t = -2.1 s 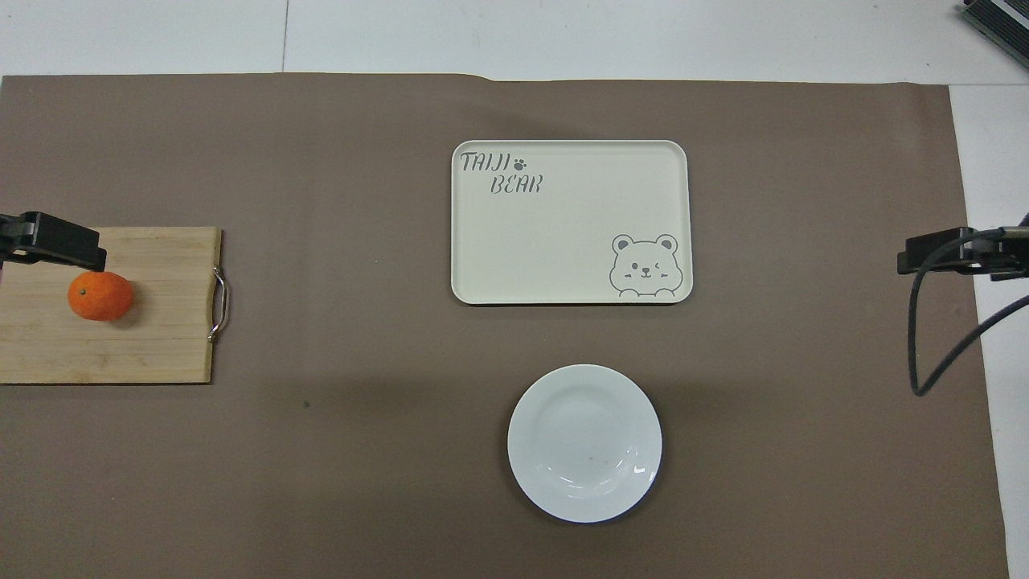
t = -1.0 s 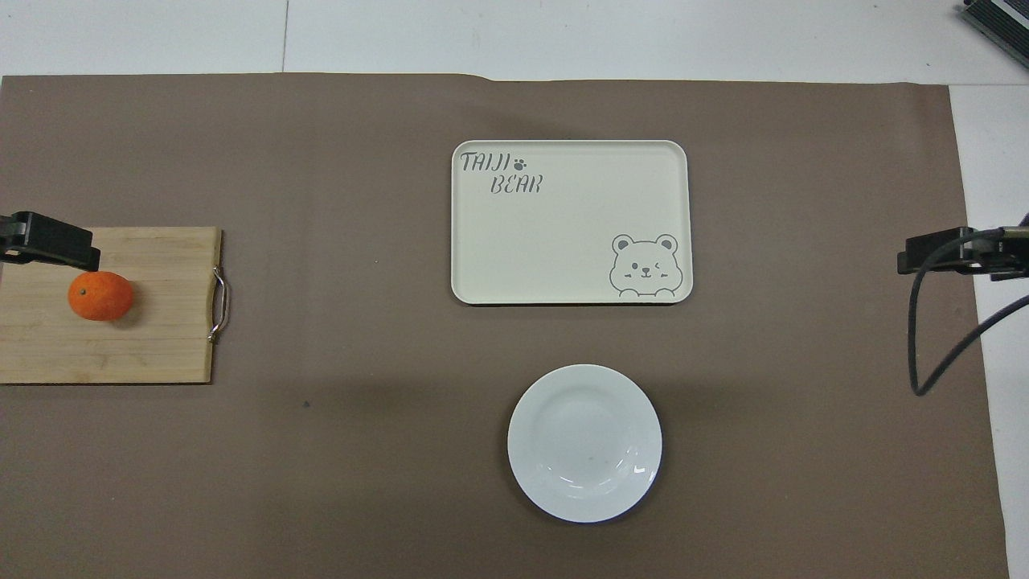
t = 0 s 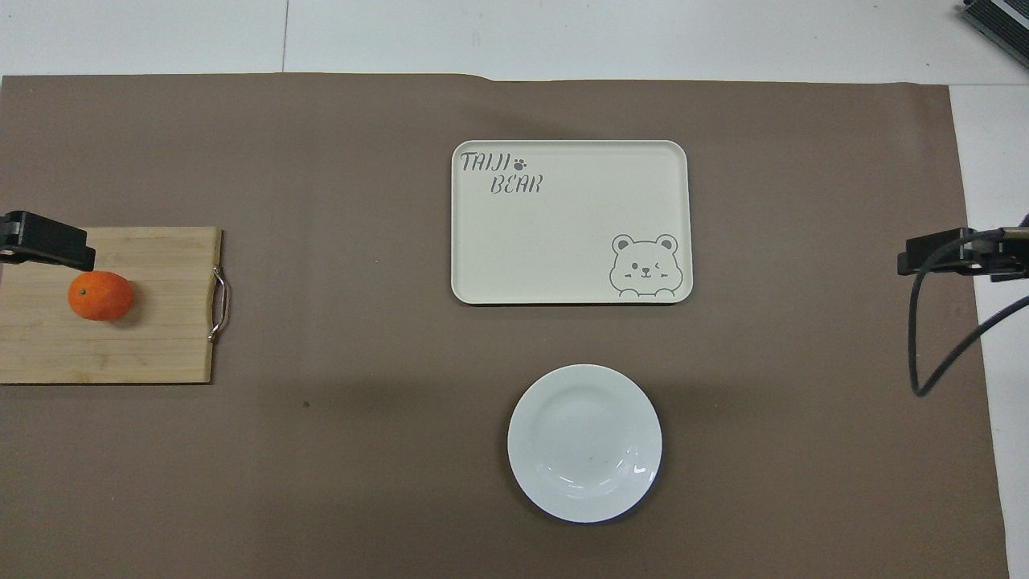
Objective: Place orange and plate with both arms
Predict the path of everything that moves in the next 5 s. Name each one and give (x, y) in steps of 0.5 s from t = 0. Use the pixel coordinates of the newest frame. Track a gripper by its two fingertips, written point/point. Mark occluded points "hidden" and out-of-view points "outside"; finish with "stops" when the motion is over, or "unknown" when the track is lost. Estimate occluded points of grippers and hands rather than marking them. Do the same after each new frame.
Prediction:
robot's left gripper: (87, 261)/outside (80, 263)/outside (80, 262)/outside (80, 254)/outside (57, 252)/outside (42, 263)/outside (74, 279)/(3, 271) (116, 288)/(54, 282) (132, 296)/(73, 293) (127, 296)/(80, 293) (132, 283)/(83, 277)

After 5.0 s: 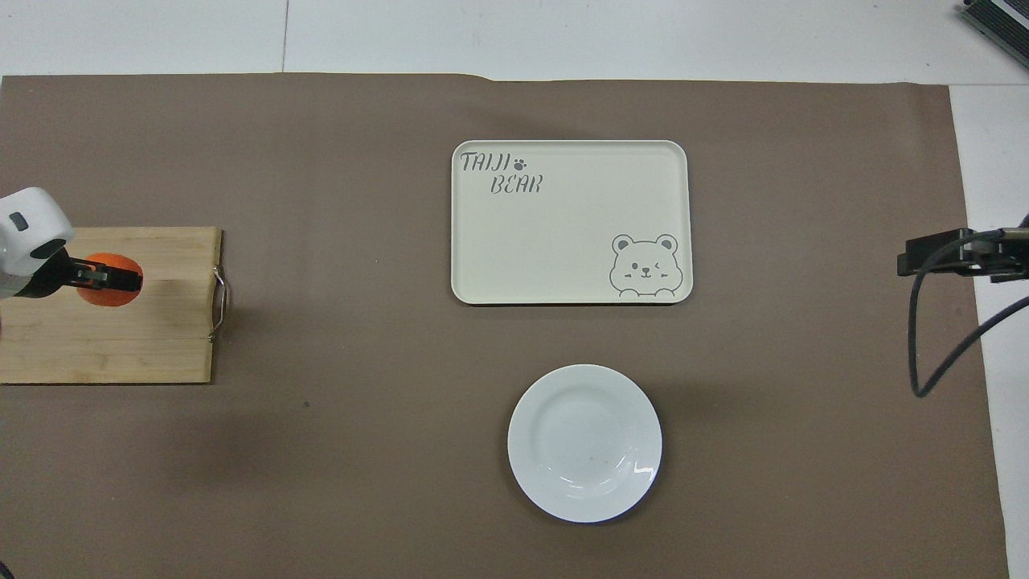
orange: (109, 280) (227, 278) (406, 324) hidden hidden (590, 439) hidden (595, 442) (595, 442) (591, 442) (578, 432)
robot's left gripper: (134, 283)/(85, 276) (257, 279)/(208, 269) (436, 327)/(386, 320) (548, 389)/(498, 383) (607, 440)/(560, 434) (620, 445)/(561, 438) (594, 411)/(529, 409) (424, 325)/(361, 326) (309, 296)/(243, 292) (162, 263)/(80, 256) (114, 254)/(25, 248)
robot's right gripper: (991, 273)/(904, 267) (992, 274)/(905, 267) (961, 283)/(880, 275) (949, 284)/(869, 277) (896, 299)/(825, 299) (844, 320)/(784, 326) (782, 353)/(735, 362) (715, 397)/(677, 402) (670, 425)/(638, 424) (651, 440)/(625, 437) (634, 441)/(631, 440)

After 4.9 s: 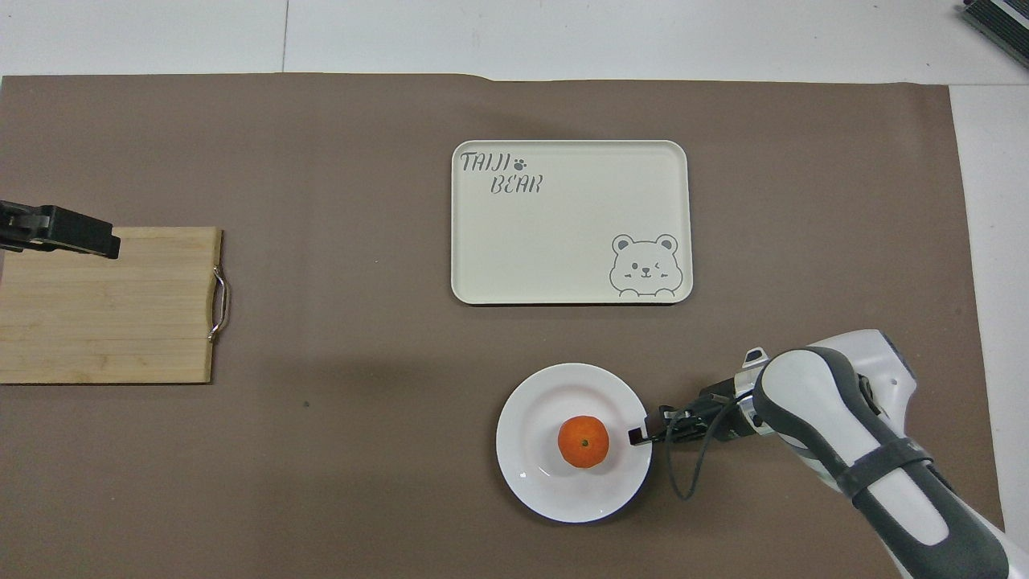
orange: (584, 441) (558, 406) (510, 351) (521, 288) (516, 216) (553, 198) (544, 213) (565, 201) (572, 201) stops
white round plate: (574, 442) (562, 426) (538, 377) (530, 324) (537, 243) (563, 227) (571, 233) stops
robot's right gripper: (638, 441)/(630, 439) (624, 427)/(622, 426) (601, 385)/(600, 385) (596, 336)/(595, 335) (597, 251)/(595, 250) (623, 245)/(622, 244) (626, 249)/(625, 248) (644, 241)/(627, 232) (706, 219)/(660, 215) (802, 195)/(741, 205) (932, 244)/(852, 247)

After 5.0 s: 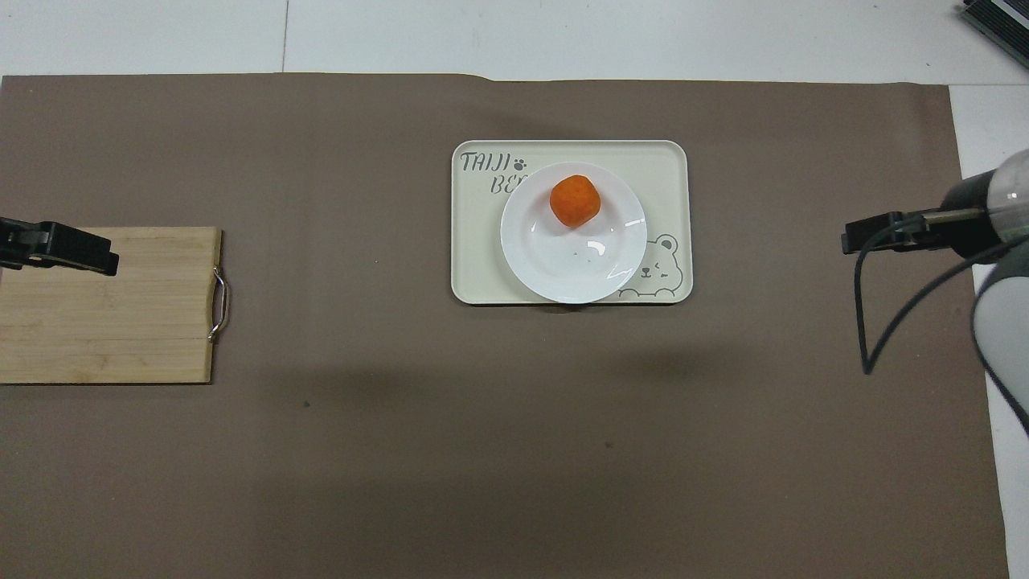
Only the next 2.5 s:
robot's right gripper: (936, 245)/(856, 248) outside/(937, 284) (989, 316)/(897, 310) (1016, 300)/(919, 295) (1015, 305)/(918, 300) (1015, 309)/(917, 304)

